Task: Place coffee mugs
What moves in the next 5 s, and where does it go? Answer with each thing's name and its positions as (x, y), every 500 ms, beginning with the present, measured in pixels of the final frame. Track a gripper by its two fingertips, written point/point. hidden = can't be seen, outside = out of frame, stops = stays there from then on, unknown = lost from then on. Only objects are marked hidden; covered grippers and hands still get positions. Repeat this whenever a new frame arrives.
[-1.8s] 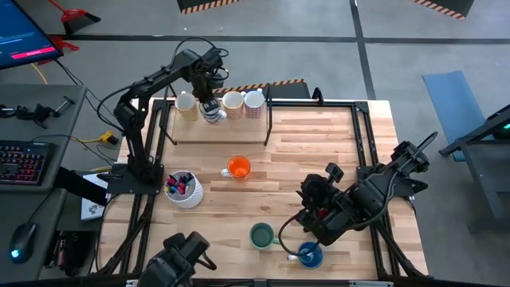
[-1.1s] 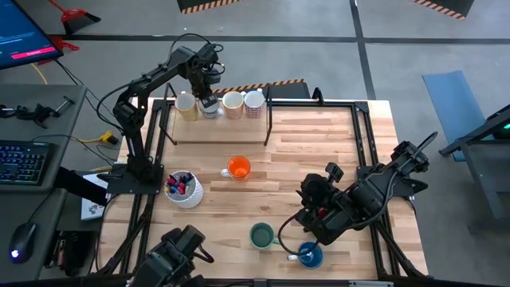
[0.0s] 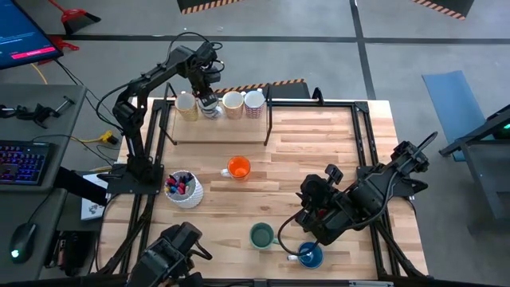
black mug with red interior: (324, 223) (324, 223) (324, 223) (324, 223) (324, 223) (324, 223) (324, 223) (324, 223) (323, 224) (308, 200) (287, 172)
robot's left gripper: (205, 94)/(207, 98) (203, 86)/(204, 90) (207, 115)/(208, 119) (209, 170)/(208, 174) (181, 203)/(181, 209) (194, 217)/(194, 222) (214, 220)/(215, 225) (217, 221)/(218, 226) (217, 221)/(218, 226) (216, 221)/(216, 226) (205, 223)/(205, 228)
robot's right gripper: (298, 193)/(301, 188) (297, 194)/(301, 188) (290, 159)/(294, 154) (290, 124)/(295, 119) (309, 147)/(311, 142) (342, 194)/(344, 189) (332, 209)/(333, 204) (328, 215)/(329, 209) (325, 215)/(326, 213) (320, 190)/(320, 190) (278, 146)/(278, 146)

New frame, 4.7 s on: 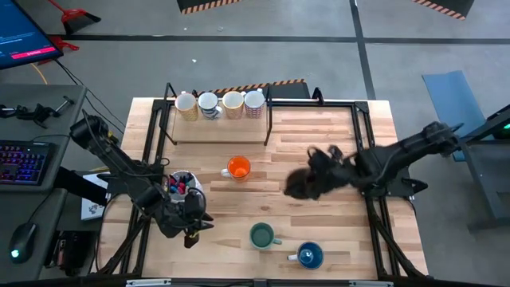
black mug with red interior: (299, 184) (279, 164) (260, 143) (247, 130) (247, 130) (250, 129) (251, 128) stops
robot's left gripper: (213, 222)/(213, 227) (202, 220)/(202, 226) (202, 218)/(202, 223) (203, 215)/(203, 221) (204, 215)/(204, 221) (204, 215)/(205, 221) stops
robot's right gripper: (305, 171)/(305, 171) (260, 138)/(260, 138) (240, 120)/(240, 120) (248, 115)/(248, 115) (247, 117)/(247, 117) (251, 117)/(251, 117) (253, 117)/(253, 117) (251, 117)/(252, 115) (250, 115)/(251, 111) (251, 116)/(252, 111) (266, 164)/(266, 159)

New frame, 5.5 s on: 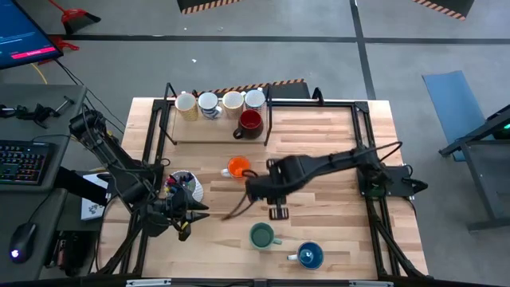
white mug with blue interior: (308, 255) (308, 255) hidden (308, 255) (308, 255) (308, 255) (308, 255) (304, 250) (299, 245) (279, 194) (245, 137)
robot's left gripper: (209, 210)/(209, 215) (209, 211)/(210, 216) (209, 215)/(209, 221) (210, 217)/(210, 222) (210, 217)/(210, 223) (211, 218)/(211, 223) (211, 218)/(211, 223) (211, 218)/(211, 223) (211, 218)/(211, 224) (211, 218)/(211, 224) (207, 225)/(207, 231)
robot's right gripper: (271, 197)/(271, 191) (284, 231)/(285, 225) (305, 260)/(305, 254) (323, 248)/(325, 242) (316, 248)/(318, 243) (311, 246)/(313, 241) (308, 246)/(310, 241) (310, 248)/(312, 244) (301, 235)/(301, 235) (287, 185)/(287, 185) (252, 128)/(252, 128)

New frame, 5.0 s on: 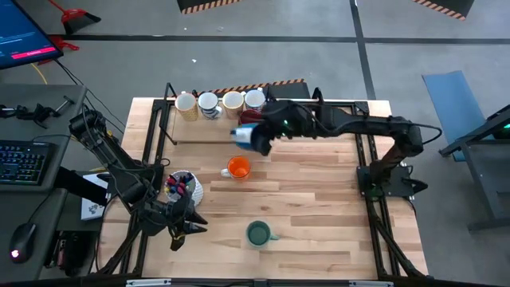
white mug with blue interior: (245, 137) (228, 127) (228, 136) hidden hidden hidden (277, 164) stops
robot's right gripper: (252, 128)/(252, 128) (226, 106)/(226, 106) (231, 125)/(231, 125) (258, 137)/(258, 137) (271, 137)/(271, 137) (284, 144)/(284, 144) (283, 154)/(283, 154) (279, 156)/(279, 156) (278, 160)/(278, 160) stops

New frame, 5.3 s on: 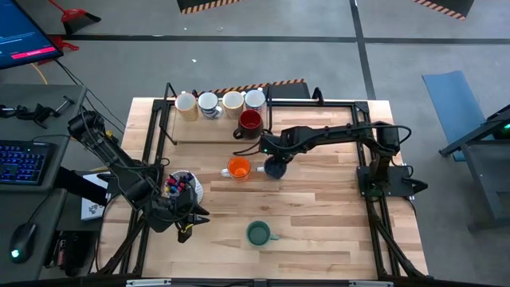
robot's left gripper: (209, 216)/(209, 221) (209, 216)/(209, 221) (216, 206)/(217, 211) (232, 183)/(232, 188) (238, 183)/(237, 188) (240, 174)/(240, 179) (239, 176)/(239, 181) (241, 179)/(241, 182) (240, 172)/(240, 172) (210, 144)/(210, 144) (192, 139)/(192, 139)
robot's right gripper: (276, 162)/(278, 159) (276, 158)/(278, 154) (270, 155)/(272, 151) (298, 158)/(300, 153) (318, 166)/(322, 163) (313, 168)/(317, 165) (313, 166)/(317, 163) stops

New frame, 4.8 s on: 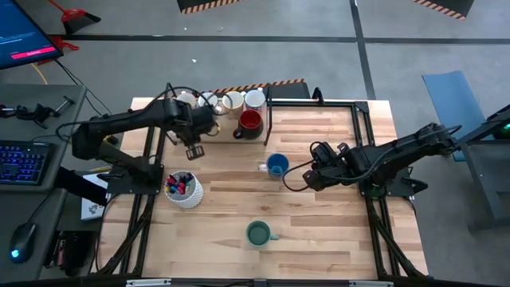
robot's left gripper: (195, 138)/(195, 139) (192, 137)/(192, 137) (190, 133)/(190, 133) (187, 133)/(187, 134) (186, 132)/(187, 134) (183, 127)/(184, 129) (183, 128)/(184, 129) (183, 129)/(184, 131) (184, 128)/(185, 130) (178, 134)/(181, 137) (181, 128)/(183, 131)
robot's right gripper: (312, 163)/(316, 160) (310, 165)/(314, 162) (309, 165)/(313, 162) (309, 166)/(312, 163) (309, 166)/(312, 163) (309, 167)/(313, 164) (309, 173)/(313, 170) (310, 174)/(313, 171) (310, 175)/(313, 172) stops

